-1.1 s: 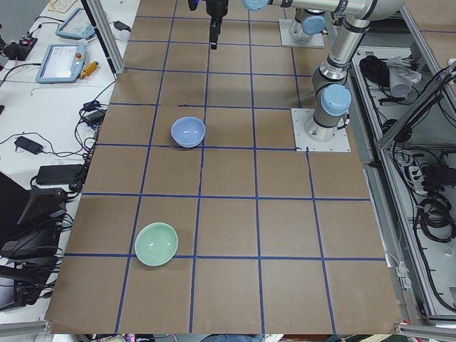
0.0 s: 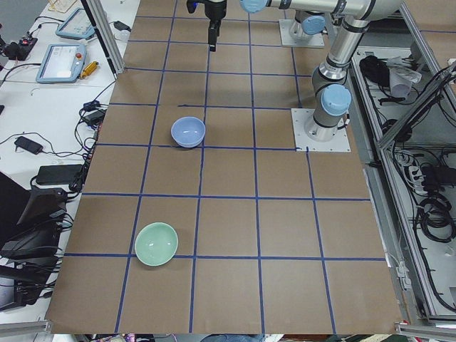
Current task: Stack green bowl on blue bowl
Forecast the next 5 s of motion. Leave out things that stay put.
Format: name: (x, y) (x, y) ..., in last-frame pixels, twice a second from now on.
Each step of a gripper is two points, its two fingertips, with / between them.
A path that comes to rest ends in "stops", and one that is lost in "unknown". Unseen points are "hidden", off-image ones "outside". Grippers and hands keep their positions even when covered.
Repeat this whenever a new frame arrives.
black robot gripper: (212, 51)/(214, 42) (208, 68)/(211, 58) (201, 106)/(211, 94) (194, 146)/(213, 133) (187, 187)/(214, 172) (177, 211)/(207, 201) (166, 235)/(199, 229) (164, 244)/(195, 239) (166, 245)/(193, 242) (169, 246)/(189, 244) (171, 246)/(186, 244)

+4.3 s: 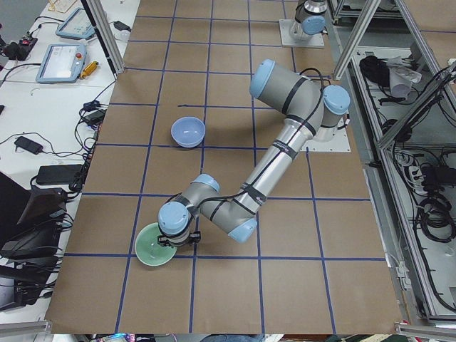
green bowl: (156, 244) (157, 244) (158, 245) (158, 241) (149, 204) (162, 158) (174, 125) (180, 127) (186, 128) stops
black robot gripper: (167, 247)/(191, 244) (170, 246)/(187, 244) (173, 246)/(184, 244) (174, 240)/(180, 239) (167, 207)/(173, 205) (180, 160)/(185, 159) (190, 127)/(195, 126) (192, 124)/(200, 124) (195, 122)/(206, 122) (196, 106)/(209, 105) (196, 86)/(212, 82)

